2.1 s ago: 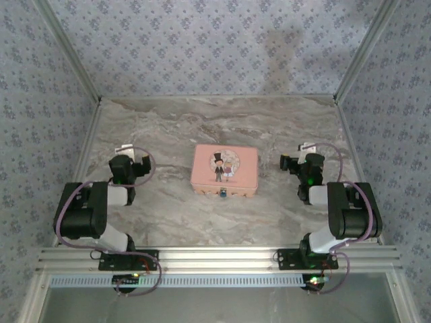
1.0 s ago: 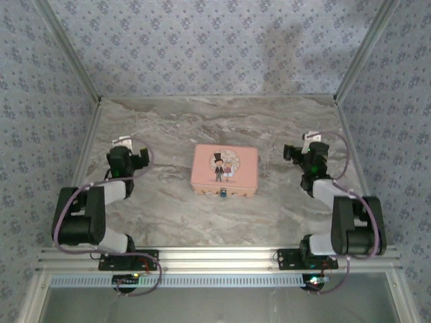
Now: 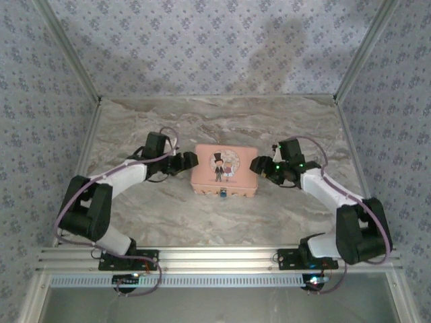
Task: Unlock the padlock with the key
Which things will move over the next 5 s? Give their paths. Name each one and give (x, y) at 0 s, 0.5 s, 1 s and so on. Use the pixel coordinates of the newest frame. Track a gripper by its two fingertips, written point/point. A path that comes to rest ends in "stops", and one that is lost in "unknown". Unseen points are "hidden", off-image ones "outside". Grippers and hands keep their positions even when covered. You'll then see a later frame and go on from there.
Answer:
pink tin box: (224, 170) (222, 158) (216, 146) (216, 152) stops
small blue padlock: (223, 192) (221, 180) (216, 167) (216, 173) stops
small silver keys on a ring: (263, 168) (263, 168) (263, 168) (263, 168) (263, 168) hidden hidden hidden hidden hidden (235, 131)
robot's left gripper: (188, 167)/(198, 162) (192, 157)/(201, 152) (187, 147)/(196, 141) (186, 155)/(196, 149) (178, 156)/(191, 150) (192, 171)/(205, 168) (192, 172)/(205, 169) (191, 174)/(204, 170) (191, 172)/(204, 168) (206, 140)/(218, 136) (228, 119)/(233, 117)
robot's right gripper: (251, 168)/(263, 174) (241, 152)/(250, 157) (235, 140)/(245, 145) (236, 149)/(247, 155) (258, 159)/(269, 162) (259, 173)/(267, 174) (259, 172)/(265, 172) (260, 173)/(262, 173) (263, 175)/(263, 175) (253, 134)/(254, 134) (235, 125)/(235, 126)

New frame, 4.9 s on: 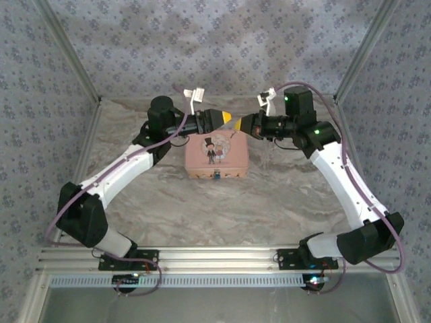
small silver keys on a ring: (234, 133) (239, 124) (241, 122) (241, 123) (241, 123) (242, 123) (242, 123) (243, 123) (243, 124) (241, 127) (238, 135)
robot's left gripper: (225, 118)/(230, 116) (238, 120)/(239, 120) (239, 123)/(240, 123) (239, 124)/(239, 125) (237, 125)/(239, 125) (239, 126)/(240, 126) (238, 126)/(241, 127) (241, 126)/(243, 126) (242, 127)/(242, 127) (242, 132)/(242, 132) (237, 144)/(237, 144)
robot's right gripper: (236, 127)/(237, 127) (234, 120)/(234, 121) (238, 113)/(238, 113) (239, 116)/(239, 116) (240, 116)/(240, 116) (241, 115)/(242, 115) (242, 115)/(242, 115) (241, 115)/(242, 115) (241, 116)/(241, 116) (244, 120)/(244, 121) (249, 129)/(252, 133)

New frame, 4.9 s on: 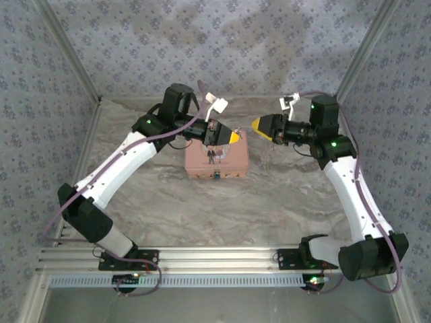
small silver keys on a ring: (238, 133) (238, 145) (238, 147) (238, 148) (240, 149) (238, 140) hidden hidden hidden hidden hidden
robot's left gripper: (238, 139)/(238, 139) (237, 150)/(237, 150) (236, 152)/(236, 152) (236, 153)/(236, 153) (235, 152)/(235, 152) (221, 141)/(225, 140) (224, 127)/(229, 117) (235, 124)/(238, 112) (238, 121)/(239, 115) (240, 122)/(241, 115) (240, 118)/(241, 116)
robot's right gripper: (252, 125)/(255, 129) (237, 139)/(239, 140) (236, 140)/(236, 140) (233, 144)/(233, 144) (233, 144)/(233, 144) (243, 132)/(243, 132) (234, 125)/(235, 125) (234, 123)/(234, 123) (235, 122)/(235, 121) stops

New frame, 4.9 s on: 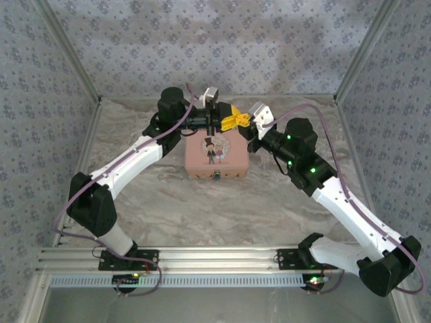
robot's left gripper: (240, 119)/(241, 115) (241, 117)/(241, 117) (235, 118)/(235, 118) (232, 114)/(232, 114) (236, 114)/(236, 114) (234, 110)/(234, 110) (233, 110)/(233, 110) (220, 108)/(225, 105) (227, 115)/(231, 112) (235, 121)/(235, 121) (231, 121)/(235, 119)
robot's right gripper: (237, 119)/(237, 119) (236, 121)/(236, 121) (243, 126)/(253, 118) (247, 117)/(252, 118) (238, 113)/(240, 115) (233, 118)/(235, 119) (231, 119)/(231, 119) (236, 121)/(236, 121) (235, 126)/(235, 126) stops

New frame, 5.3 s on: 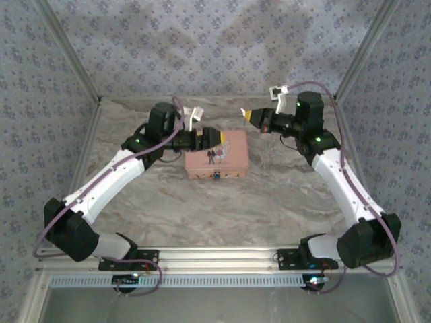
robot's left gripper: (213, 142)/(224, 139) (198, 185)/(216, 182) (198, 174)/(216, 173) (199, 173)/(216, 174) (203, 171)/(218, 174) (212, 174)/(222, 177) (215, 175)/(227, 180) (217, 176)/(228, 180) (214, 176)/(222, 178) (204, 171)/(218, 173) (195, 171)/(209, 171)
robot's right gripper: (246, 114)/(246, 115) (243, 114)/(243, 114) (240, 120)/(240, 120) (239, 127)/(239, 127) (237, 128)/(237, 128) (239, 126)/(239, 126) (238, 126)/(239, 126) (237, 126)/(237, 126) (233, 128)/(233, 128) stops

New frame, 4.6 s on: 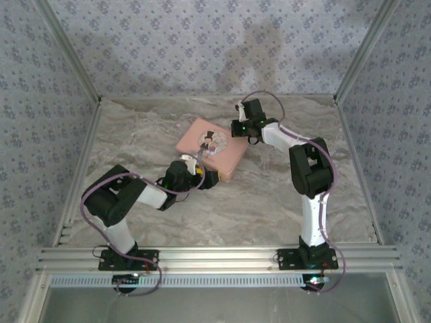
pink tin box: (212, 149) (211, 149) (210, 149) (209, 149) (209, 149) (210, 150) (214, 150) (219, 150) (222, 150) (222, 150) (220, 143)
robot's left gripper: (204, 171)/(218, 172) (194, 171)/(208, 171) (202, 171)/(210, 171) (199, 169)/(208, 169) (198, 168)/(204, 167) (197, 170)/(201, 169) (195, 168)/(202, 167) (199, 166)/(204, 165) (203, 167)/(208, 166) (198, 166)/(206, 165) (194, 158)/(203, 157)
robot's right gripper: (233, 129)/(233, 129) (231, 130)/(231, 130) (232, 130)/(232, 130) (231, 130)/(232, 130) (231, 130)/(231, 130) (232, 132)/(233, 132) (246, 141)/(247, 141) (254, 151)/(255, 151) (268, 152)/(268, 152) (257, 168)/(257, 168) (256, 152)/(257, 152)

